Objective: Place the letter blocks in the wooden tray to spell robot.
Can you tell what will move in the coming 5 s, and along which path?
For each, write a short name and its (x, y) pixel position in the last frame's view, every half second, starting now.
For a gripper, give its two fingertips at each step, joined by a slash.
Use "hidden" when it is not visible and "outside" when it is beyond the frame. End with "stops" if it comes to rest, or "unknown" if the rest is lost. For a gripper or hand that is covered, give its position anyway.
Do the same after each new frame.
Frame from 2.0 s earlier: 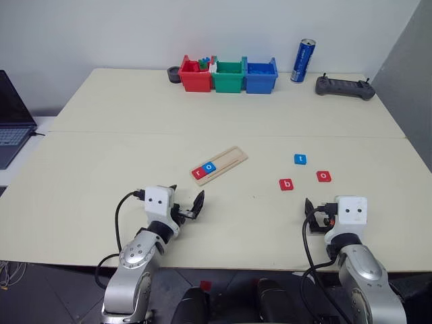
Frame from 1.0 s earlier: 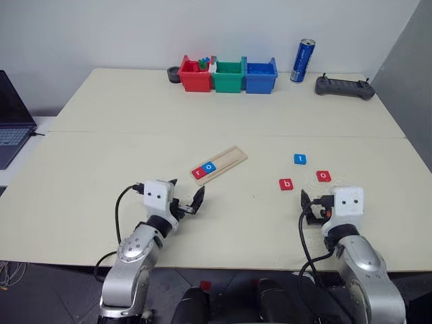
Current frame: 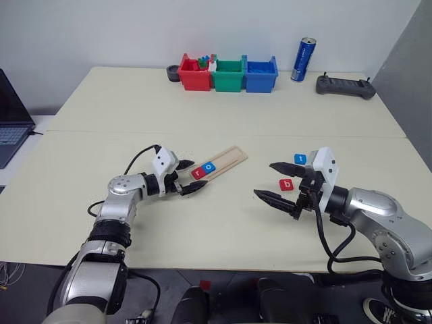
wooden tray: (219, 165) (219, 165) (221, 167) (227, 171) (243, 197) (253, 207) (255, 213) stops
red letter r block: (199, 173) (199, 173) (201, 174) (207, 176) (219, 196) (229, 202) (229, 208) stops
blue letter o block: (209, 167) (209, 167) (212, 169) (219, 171) (234, 194) (244, 202) (245, 209) stops
left gripper: (195, 163)/(208, 181) (198, 164)/(211, 183) (201, 165)/(213, 185) (205, 168)/(214, 187) (220, 186)/(222, 211) (232, 192)/(231, 218) (233, 198)/(231, 224) (233, 199)/(231, 224) (233, 196)/(230, 225) (229, 180)/(228, 211) (232, 187)/(234, 220)
right gripper: (253, 190)/(269, 165) (251, 188)/(267, 162) (257, 192)/(273, 167) (262, 194)/(277, 168) (282, 203)/(294, 175) (284, 212)/(295, 181) (276, 217)/(287, 181) (274, 214)/(284, 179) (275, 212)/(286, 178) (279, 202)/(296, 176) (272, 180)/(299, 166)

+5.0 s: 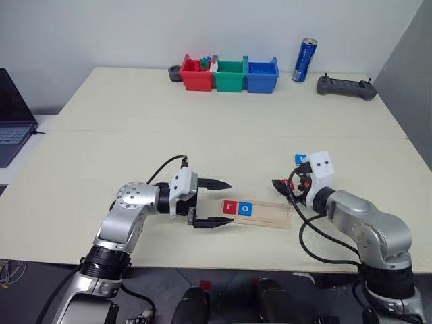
red letter b block: (286, 184) (286, 184) (295, 187) (313, 194) (316, 213) (317, 213) (319, 214) (319, 214) (319, 214) (317, 213) (287, 197)
left gripper: (232, 187)/(234, 220) (229, 190)/(234, 221) (231, 190)/(234, 223) (231, 191)/(235, 224) (234, 190)/(237, 224) (234, 191)/(237, 225) (236, 192)/(238, 225) stops
right gripper: (272, 180)/(299, 166) (271, 187)/(298, 173) (285, 189)/(304, 181) (308, 196)/(321, 193) (310, 214)/(324, 212) (307, 202)/(339, 197) (299, 211)/(315, 186) (315, 223)/(319, 195) (313, 229)/(315, 200) (314, 221)/(315, 207) (283, 205)/(285, 190)

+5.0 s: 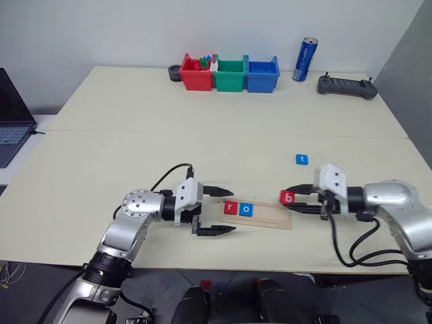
red letter b block: (287, 197) (263, 204) (261, 209) stops
left gripper: (234, 194)/(236, 228) (232, 192)/(235, 225) (231, 191)/(235, 224) (231, 191)/(235, 224) (231, 192)/(234, 225) (231, 192)/(234, 225) (234, 189)/(239, 221) (239, 184)/(245, 217) (243, 180)/(250, 213) (240, 183)/(247, 216) (239, 184)/(245, 217)
right gripper: (283, 205)/(285, 190) (259, 211)/(262, 196) (257, 216)/(259, 201) (260, 217)/(262, 202) (261, 220)/(263, 205) (261, 217)/(263, 203) (272, 206)/(281, 190) (287, 191)/(304, 174) (317, 180)/(343, 167) (311, 175)/(337, 170) (315, 176)/(333, 175)

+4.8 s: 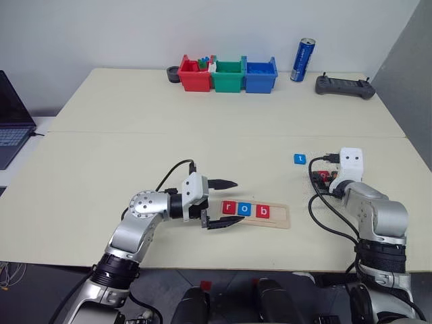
red letter o block: (323, 176) (323, 179) (316, 198) (314, 206) (315, 206) (317, 207) (317, 207) (301, 204) (281, 214) stops
right gripper: (313, 173)/(334, 172) (317, 180)/(331, 178) (309, 199)/(325, 197) (309, 182)/(334, 180) (308, 192)/(323, 174) (308, 216)/(311, 188) (311, 217)/(311, 197) (296, 212)/(296, 197) (275, 221)/(276, 207) stops

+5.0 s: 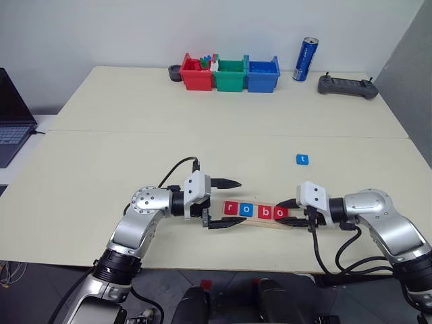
red letter o block: (281, 213) (280, 214) (280, 214) (279, 214) (279, 213) (279, 213) (277, 213) (272, 212) stops
right gripper: (275, 221)/(276, 205) (278, 221)/(279, 207) (280, 221)/(281, 208) (279, 222)/(280, 218) (279, 221)/(280, 219) (286, 215)/(287, 213) (284, 215)/(285, 212) (279, 215)/(280, 213) (285, 200)/(286, 196) (292, 175)/(302, 165) (293, 163)/(314, 155)

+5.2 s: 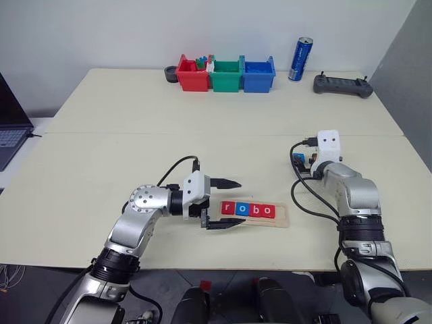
blue letter t block: (298, 158) (291, 153) (295, 154) (304, 157) (302, 157) (303, 160) (318, 189) (315, 205) (316, 205) (318, 207) (321, 208)
right gripper: (294, 159)/(319, 151) (287, 157)/(313, 153) (290, 155)/(315, 151) (295, 150)/(320, 149) (291, 153)/(314, 153) (296, 158)/(312, 157) (311, 188)/(325, 187) (304, 199)/(329, 196) (306, 184)/(331, 175) (302, 211)/(309, 182) (313, 221)/(313, 193)

